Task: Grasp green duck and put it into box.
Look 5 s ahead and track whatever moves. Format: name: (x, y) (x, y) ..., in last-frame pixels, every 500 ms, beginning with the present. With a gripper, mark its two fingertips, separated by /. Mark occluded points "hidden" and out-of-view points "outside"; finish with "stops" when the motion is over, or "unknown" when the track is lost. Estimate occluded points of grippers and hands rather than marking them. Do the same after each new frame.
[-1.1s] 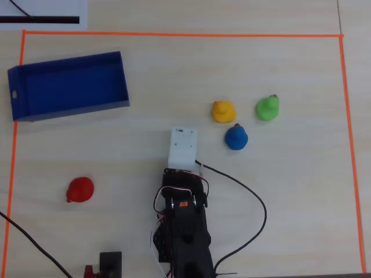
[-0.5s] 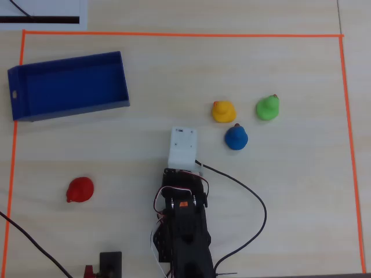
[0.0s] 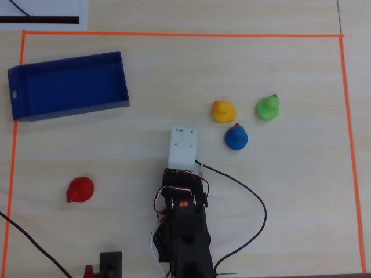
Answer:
green rubber duck: (268, 108) (268, 108) (268, 108) (268, 108) (268, 108) (268, 108) (268, 108) (267, 105) (267, 100) hidden hidden
gripper: (178, 172)/(177, 172) (179, 172)/(176, 171) (182, 172)/(182, 172) (267, 105)/(245, 90) (328, 89)/(307, 70) (297, 108)/(277, 92) (282, 111)/(263, 95) (278, 112)/(267, 103) (227, 81)/(223, 77) (79, 116)/(74, 115) (81, 85)/(70, 83)

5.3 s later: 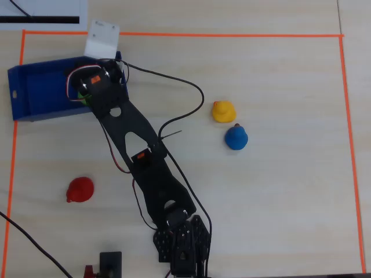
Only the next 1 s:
gripper: (101, 76)/(71, 68) (167, 84)/(167, 84) (182, 153)/(182, 153)

